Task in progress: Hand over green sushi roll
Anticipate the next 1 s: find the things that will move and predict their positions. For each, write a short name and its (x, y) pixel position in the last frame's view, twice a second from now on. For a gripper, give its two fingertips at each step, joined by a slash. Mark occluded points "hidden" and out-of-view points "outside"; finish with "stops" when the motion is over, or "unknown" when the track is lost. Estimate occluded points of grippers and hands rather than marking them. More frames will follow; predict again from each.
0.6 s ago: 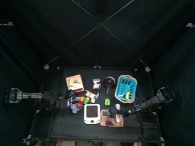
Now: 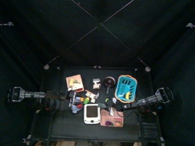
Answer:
green sushi roll: (102, 105) (97, 105) (96, 102)
robot's left gripper: (84, 98)/(82, 105) (90, 100)/(88, 108) (94, 100)/(93, 107)
robot's right gripper: (103, 109)/(105, 104) (99, 108)/(100, 102) (97, 106)/(99, 100)

